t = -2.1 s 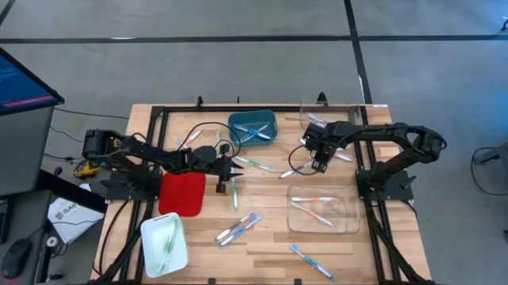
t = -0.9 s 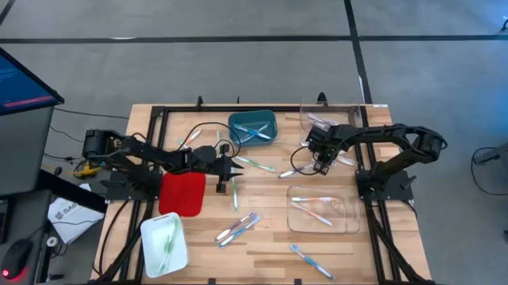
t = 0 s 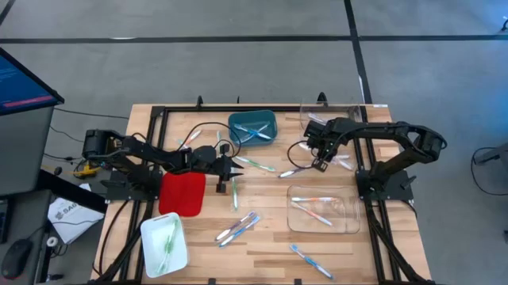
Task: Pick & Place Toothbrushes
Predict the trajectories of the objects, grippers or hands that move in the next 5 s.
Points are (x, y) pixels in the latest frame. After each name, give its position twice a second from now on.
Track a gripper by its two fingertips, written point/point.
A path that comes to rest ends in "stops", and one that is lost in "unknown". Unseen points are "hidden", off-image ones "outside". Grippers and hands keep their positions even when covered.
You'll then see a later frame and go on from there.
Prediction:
pink and white toothbrush: (318, 154) (315, 156) (311, 157) (308, 157) (305, 159) (305, 162) (305, 163) (305, 162) (305, 162) (304, 161) (302, 158)
orange and white toothbrush: (334, 158) (331, 163) (329, 168) stops
robot's right gripper: (323, 158)/(324, 158) (317, 162)/(317, 162) (314, 167)/(315, 167) (316, 161)/(316, 161) (313, 162)/(313, 161) (307, 166)/(310, 158) (301, 167)/(305, 158) (299, 167)/(303, 159) (300, 165)/(302, 159) (302, 161)/(302, 160) (297, 157)/(297, 156)

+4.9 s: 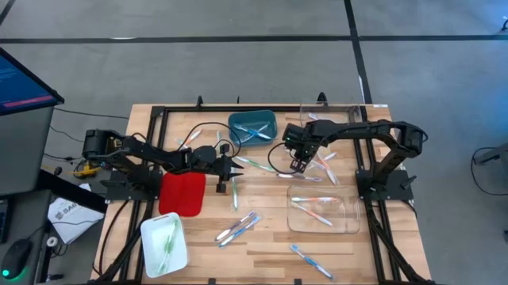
pink and white toothbrush: (304, 159) (294, 154) (287, 154) (279, 153) (271, 151) (264, 150) (262, 150) (259, 148) (253, 147) (246, 145) (243, 151)
robot's left gripper: (243, 169)/(243, 174) (244, 169)/(243, 174) (243, 169)/(243, 174) (243, 169)/(243, 174) (244, 171)/(244, 176) (247, 163)/(247, 168) (213, 135)/(214, 142) (230, 135)/(231, 141) (241, 139)/(242, 147) (240, 134)/(243, 150) (241, 135)/(242, 150)
robot's right gripper: (299, 157)/(300, 156) (288, 154)/(288, 154) (280, 151)/(280, 151) (262, 148)/(262, 148) (251, 151)/(251, 151) (259, 147)/(259, 146) (259, 140)/(259, 140) (253, 144)/(253, 144) (251, 141)/(251, 140) (242, 140)/(242, 140) (239, 149)/(239, 148)

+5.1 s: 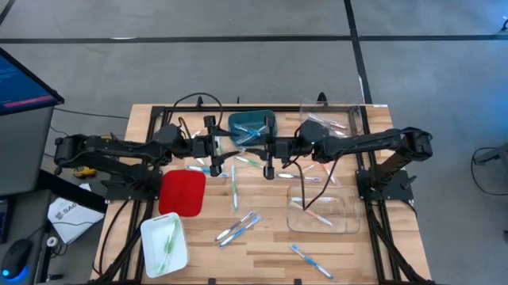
pink and white toothbrush: (243, 152) (237, 154) (237, 152) (237, 150) (239, 145) (241, 142) (237, 150) (240, 154) (242, 156) (244, 156) (247, 155)
robot's left gripper: (241, 136)/(242, 151) (242, 138)/(243, 152) (242, 142)/(243, 149) (243, 145)/(243, 146) (243, 138)/(243, 139) (244, 134)/(244, 135) (237, 149)/(237, 150) (240, 155)/(240, 156) (239, 155)/(238, 155) (242, 153)/(242, 154) (246, 151)/(246, 152)
robot's right gripper: (239, 148)/(239, 147) (234, 149)/(234, 148) (234, 148)/(234, 148) (234, 148)/(234, 144) (235, 148)/(237, 132) (252, 142)/(256, 125) (261, 144)/(266, 128) (256, 149)/(260, 134) (249, 156)/(252, 142) stops

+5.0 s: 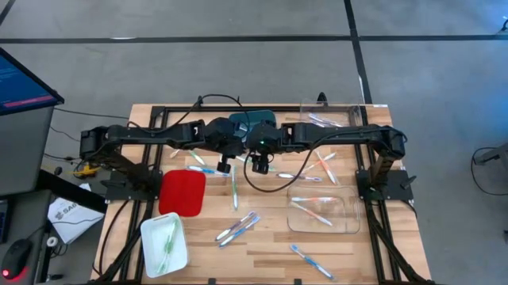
pink and white toothbrush: (247, 155) (247, 155) (247, 155) (250, 151) (253, 147) (279, 129) (314, 115) (323, 119) (322, 122) stops
robot's left gripper: (246, 151)/(246, 152) (246, 150)/(246, 151) (246, 150)/(246, 151) (246, 150)/(246, 151) (248, 143)/(246, 151) (232, 139)/(230, 149) stops
robot's right gripper: (250, 155)/(252, 141) (252, 152)/(253, 145) (253, 151)/(254, 147) (255, 150)/(255, 149) (257, 150)/(258, 149) (278, 132)/(278, 131) (320, 116)/(321, 116) (324, 120)/(325, 119) (325, 124)/(325, 124) (322, 132)/(326, 128) (323, 124)/(330, 118)

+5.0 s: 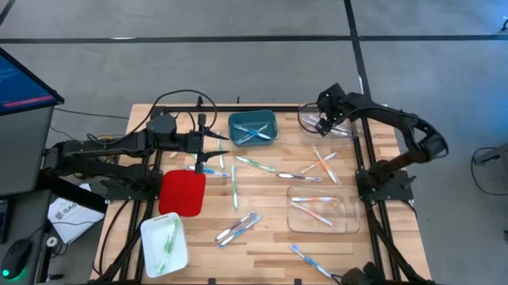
robot's right gripper: (323, 124)/(330, 118) (321, 116)/(328, 109) (309, 129)/(315, 123) (323, 168)/(328, 163) (326, 172)/(334, 166) (328, 171)/(337, 165) (323, 174)/(332, 167) (321, 171)/(328, 166) (325, 169)/(326, 168) (326, 158)/(327, 158) (323, 161)/(323, 160)

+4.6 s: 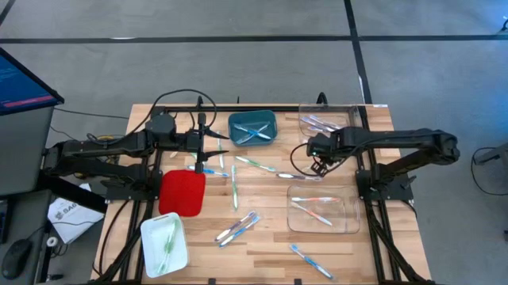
orange and white toothbrush: (321, 161) (323, 170) (321, 188) (317, 203) (314, 205) (314, 206) (316, 208) stops
robot's right gripper: (326, 156)/(326, 155) (324, 166)/(324, 165) (331, 201)/(332, 201) (323, 209)/(323, 208) (325, 210)/(325, 210) (326, 210)/(326, 209) (327, 211)/(330, 205) (324, 192)/(326, 185) (301, 165)/(304, 160) (281, 156)/(283, 150) (251, 153)/(250, 146)

